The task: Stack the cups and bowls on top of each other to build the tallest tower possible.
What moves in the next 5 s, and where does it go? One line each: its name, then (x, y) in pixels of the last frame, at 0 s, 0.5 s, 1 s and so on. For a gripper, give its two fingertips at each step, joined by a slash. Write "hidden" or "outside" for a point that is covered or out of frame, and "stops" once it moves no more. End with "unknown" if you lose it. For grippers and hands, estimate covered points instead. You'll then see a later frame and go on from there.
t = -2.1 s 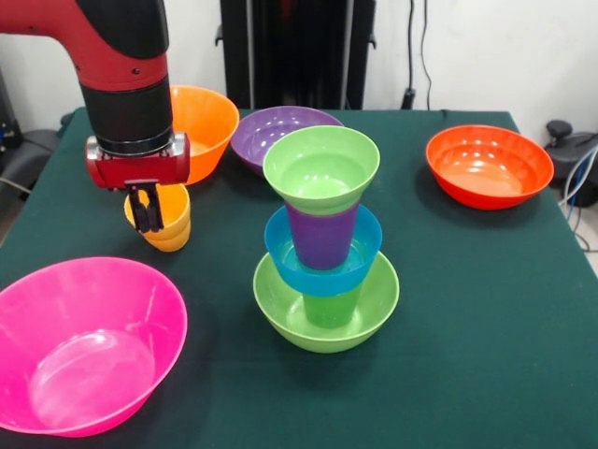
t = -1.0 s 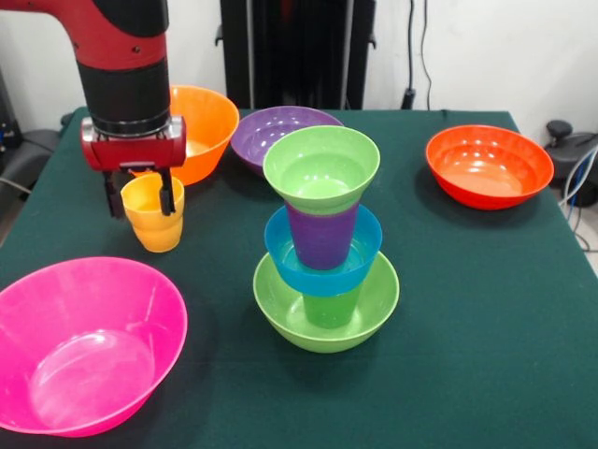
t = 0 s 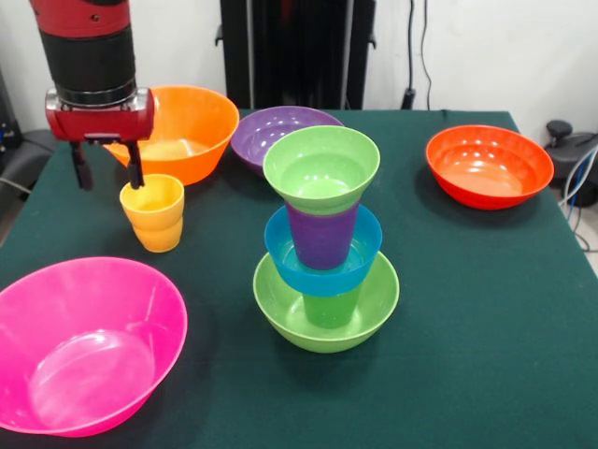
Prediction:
yellow cup: (153, 212) (159, 210) (172, 206) (178, 202) (183, 188) (235, 161) (249, 87) (201, 45) (222, 23) (274, 2) (299, 4)
gripper: (136, 188)/(100, 188) (151, 191)/(118, 193) (171, 200)/(151, 202) (163, 203)/(162, 203) (164, 182)/(164, 182) (217, 153)/(217, 153) (214, 78)/(214, 78) (168, 39)/(168, 39) outside outside outside

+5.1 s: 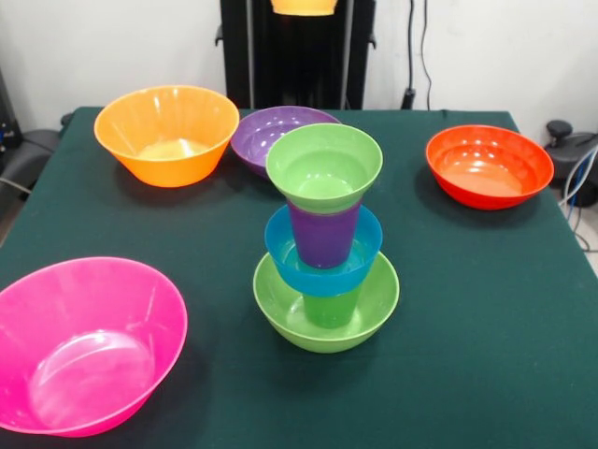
yellow cup: (305, 5) (327, 13) (338, 31) (327, 43) (310, 28) (302, 33) (314, 54) (323, 75) (320, 86) (315, 89) (314, 89)
gripper: outside outside (306, 15)/(306, 15) (292, 46)/(292, 46) (276, 12)/(276, 12) (265, 20)/(265, 20) (280, 56)/(280, 56) (292, 81)/(292, 81) (288, 93)/(288, 93) (283, 93)/(283, 93) (282, 93)/(282, 93)

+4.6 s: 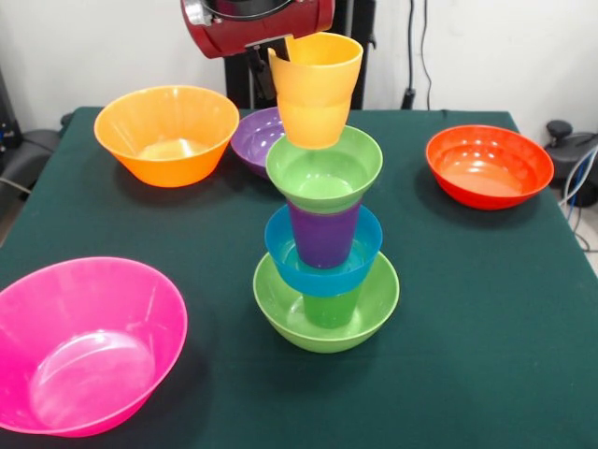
yellow cup: (315, 89) (314, 89) (314, 91) (313, 102) (313, 105) (319, 113) (325, 124) (323, 125) (321, 128) (315, 134) (313, 123)
gripper: (283, 93)/(283, 93) (282, 93)/(282, 93) (282, 97)/(282, 97) (280, 108)/(280, 108) (281, 108)/(281, 108) (290, 121)/(290, 121) (294, 129)/(294, 129) (292, 128)/(292, 128) (290, 134)/(290, 134) (283, 139)/(283, 139) (284, 123)/(284, 123)

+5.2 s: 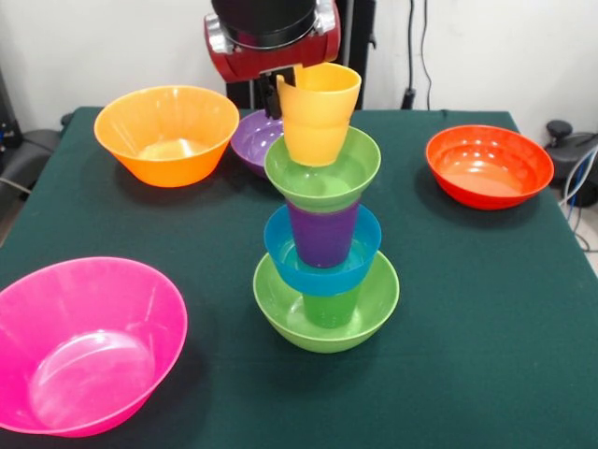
yellow cup: (318, 113) (326, 116) (325, 124) (326, 124) (327, 129) (327, 138) (327, 140) (332, 138) (335, 143) (335, 153) (332, 153)
gripper: (289, 115)/(289, 115) (296, 119)/(296, 119) (295, 127)/(295, 127) (297, 126)/(297, 126) (297, 131)/(297, 131) (296, 142)/(296, 142) (296, 142)/(296, 142) (303, 139)/(303, 139) (305, 145)/(305, 145) (305, 155)/(305, 155) (302, 155)/(302, 155)

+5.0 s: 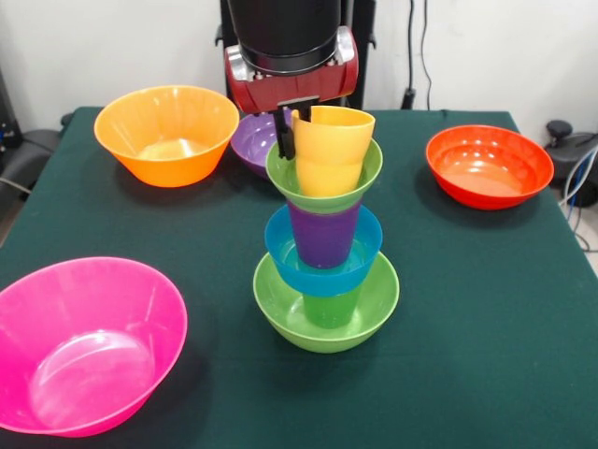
yellow cup: (332, 153) (329, 153) (329, 153) (329, 153) (328, 152) (325, 149) (323, 145) (322, 145) (322, 145) (307, 149) (307, 149)
small green bowl: (324, 167) (323, 167) (323, 167) (323, 167) (322, 166) (322, 162) (325, 158) (324, 158) (324, 158) (309, 159) (309, 159)
purple cup: (323, 226) (323, 226) (323, 226) (323, 226) (322, 225) (321, 220) (321, 215) (320, 215) (320, 215) (314, 218) (314, 218)
gripper: (302, 155)/(302, 155) (299, 155)/(299, 155) (299, 155)/(299, 155) (299, 155)/(299, 155) (298, 155)/(298, 155) (296, 153)/(296, 153) (296, 152)/(296, 152) (295, 152)/(295, 152) (295, 152)/(295, 152) (316, 149)/(275, 157) (316, 149)/(275, 157)

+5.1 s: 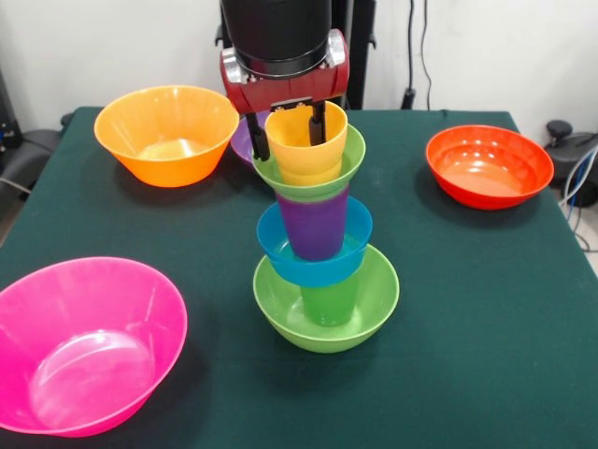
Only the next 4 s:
yellow cup: (307, 149) (313, 151) (309, 149) (245, 142) (93, 186) (13, 252) hidden hidden hidden
small green bowl: (309, 159) (315, 161) (311, 160) (254, 160) (138, 203) (88, 248) (83, 259) stops
purple cup: (314, 218) (317, 220) (315, 219) (270, 205) (225, 231) (207, 258) (202, 273) (201, 278) (202, 273)
blue bowl: (315, 239) (318, 240) (315, 239) (281, 234) (250, 236) (236, 250) (230, 264) stops
green cup: (327, 287) (329, 289) (327, 288) (317, 279) (303, 284) (320, 296) stops
gripper: (316, 149)/(275, 157) (320, 128)/(278, 136) (317, 84)/(270, 91) (318, 63)/(270, 70) (316, 33)/(267, 39) (310, 11)/(260, 17) (311, 10)/(260, 17) (285, 58)/(227, 62) (260, 79)/(196, 79)

